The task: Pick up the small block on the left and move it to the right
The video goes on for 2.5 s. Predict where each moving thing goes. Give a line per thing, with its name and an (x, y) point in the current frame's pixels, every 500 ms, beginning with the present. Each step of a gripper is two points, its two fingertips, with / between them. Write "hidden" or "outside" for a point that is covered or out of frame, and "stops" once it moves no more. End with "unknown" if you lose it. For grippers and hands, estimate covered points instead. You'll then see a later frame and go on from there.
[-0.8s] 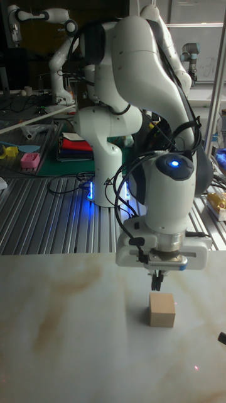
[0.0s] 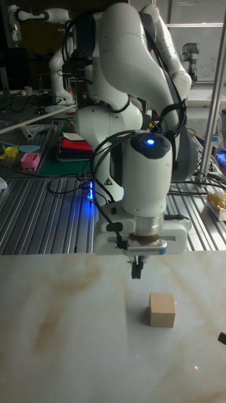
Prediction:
robot gripper: (134, 278)/(138, 278) (130, 277)/(134, 278) (123, 277)/(128, 277) (121, 277)/(125, 277) (119, 276)/(124, 276) (118, 275)/(123, 275)

